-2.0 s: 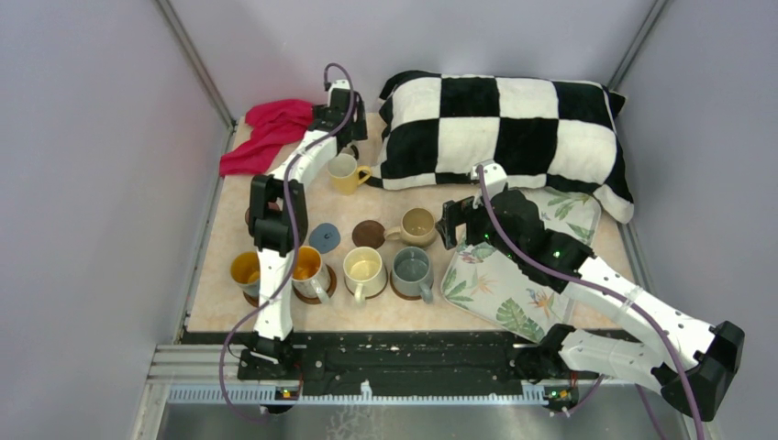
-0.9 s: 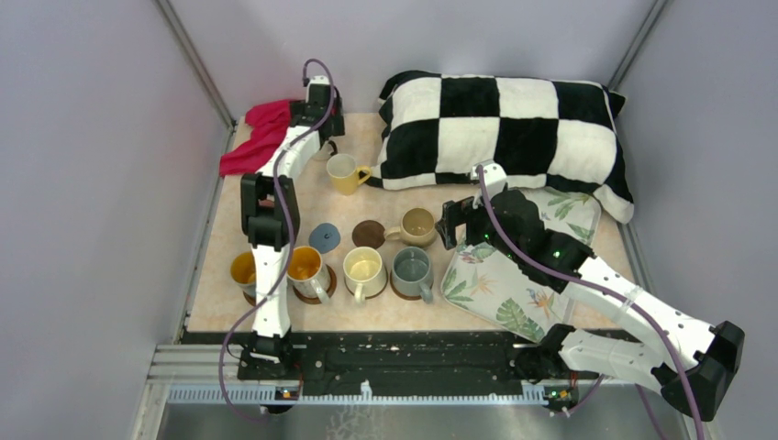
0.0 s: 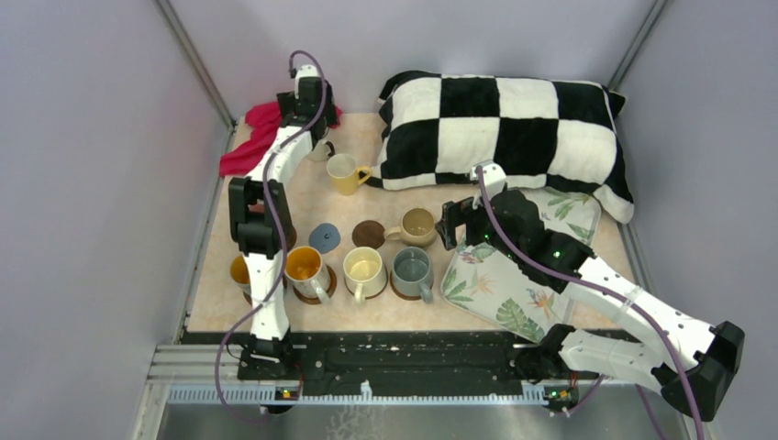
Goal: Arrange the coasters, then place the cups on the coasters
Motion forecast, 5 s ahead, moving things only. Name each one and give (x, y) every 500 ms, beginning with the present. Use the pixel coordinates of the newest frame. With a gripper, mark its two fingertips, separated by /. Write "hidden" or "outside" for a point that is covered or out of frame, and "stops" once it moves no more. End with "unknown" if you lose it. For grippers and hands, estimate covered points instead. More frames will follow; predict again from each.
robot's left gripper: (292, 122)/(322, 116) (301, 148)/(329, 137) (303, 151)/(330, 139) (294, 156)/(321, 144) (298, 155)/(325, 143) (304, 147)/(331, 134) (304, 156)/(330, 144) (296, 165)/(320, 155) (297, 164)/(318, 157) (305, 158)/(322, 154) (313, 152)/(317, 151)

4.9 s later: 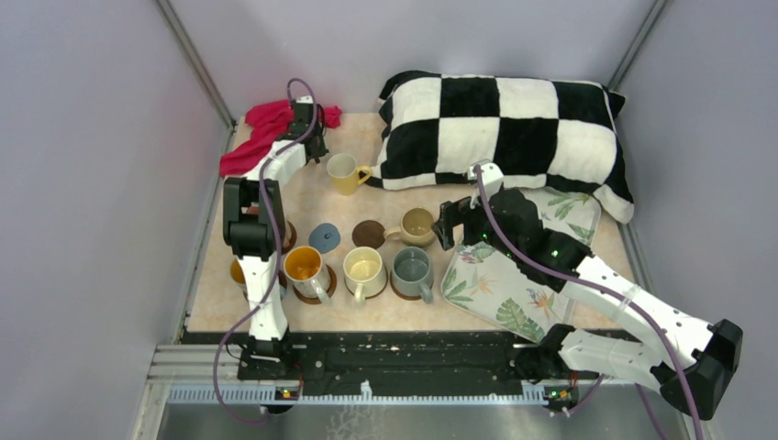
white mug with black rim: hidden hidden (312, 145) (312, 144) (307, 146) (304, 154) (306, 159) (332, 167) (347, 177) (357, 196) (363, 213)
robot's left gripper: (312, 152)/(317, 151) (314, 152)/(317, 151) (313, 157)/(317, 156) (310, 158)/(314, 157) (306, 172)/(310, 171) (303, 174)/(308, 173) (304, 178)/(308, 177) (321, 183)/(325, 183) (336, 191)/(340, 192) (344, 207)/(347, 208) (348, 226)/(351, 228)

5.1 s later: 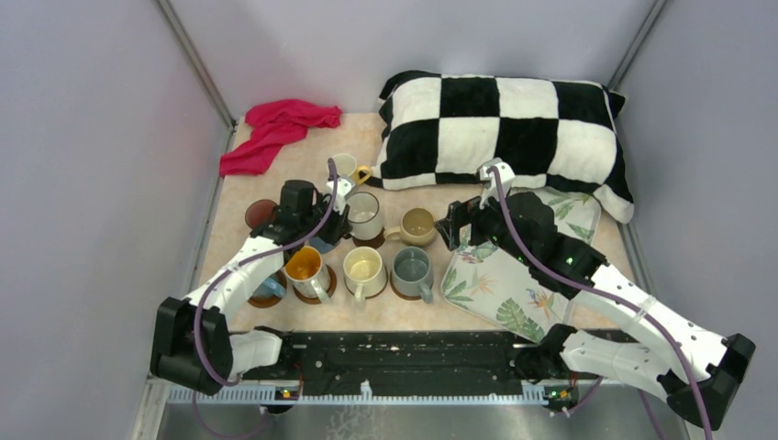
robot's left gripper: (348, 226)/(351, 228) (349, 226)/(352, 229) (350, 229)/(352, 232) (350, 231)/(353, 234) (351, 231)/(353, 234) (349, 228)/(354, 234) (342, 217)/(358, 233) (340, 209)/(364, 229) (342, 169)/(371, 179) (360, 170)/(390, 167) (363, 173)/(393, 165)

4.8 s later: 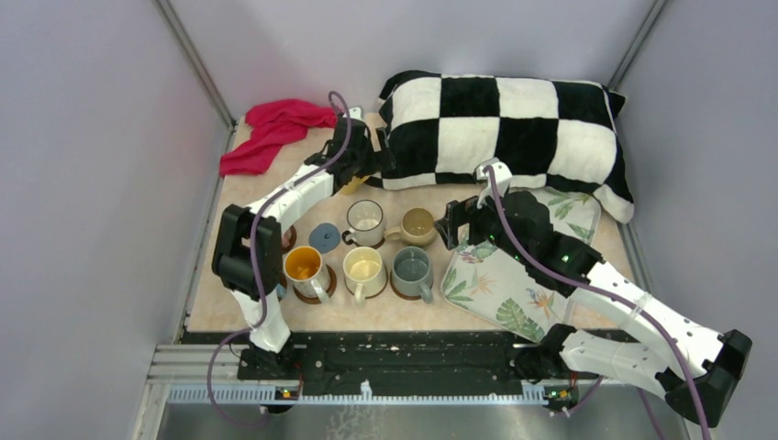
yellow mug: (346, 174) (346, 174) hidden hidden hidden hidden hidden hidden hidden hidden (315, 208)
robot's left gripper: (363, 168)/(393, 161) (360, 172)/(390, 164) (354, 174)/(384, 166) (342, 187)/(373, 179) (330, 193)/(359, 183) (322, 197)/(345, 188) (329, 194)/(344, 190) (336, 190)/(343, 188) (336, 191)/(340, 191) (327, 191)/(331, 190) (315, 220)/(319, 219)

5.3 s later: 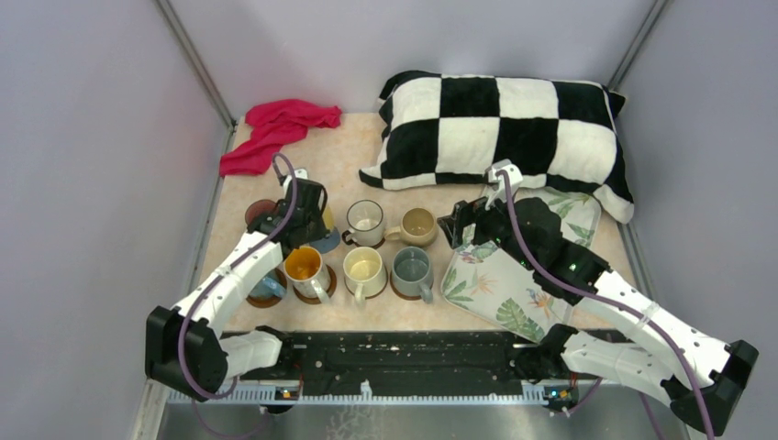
robot's left gripper: (316, 230)/(320, 229) (319, 238)/(323, 237) (320, 237)/(324, 236) (321, 237)/(324, 236) (321, 235)/(325, 234) (319, 237)/(323, 236) (316, 235)/(325, 232) (312, 232)/(327, 228) (303, 219)/(328, 212) (320, 193)/(355, 191) (354, 171)/(385, 178)
robot's right gripper: (439, 218)/(474, 203) (439, 218)/(474, 203) (440, 218)/(474, 203) (440, 218)/(474, 203) (440, 218)/(475, 203) (440, 218)/(475, 203) (440, 218)/(475, 203) (440, 218)/(475, 203) (442, 215)/(477, 202) (448, 210)/(485, 202) (455, 191)/(494, 187)

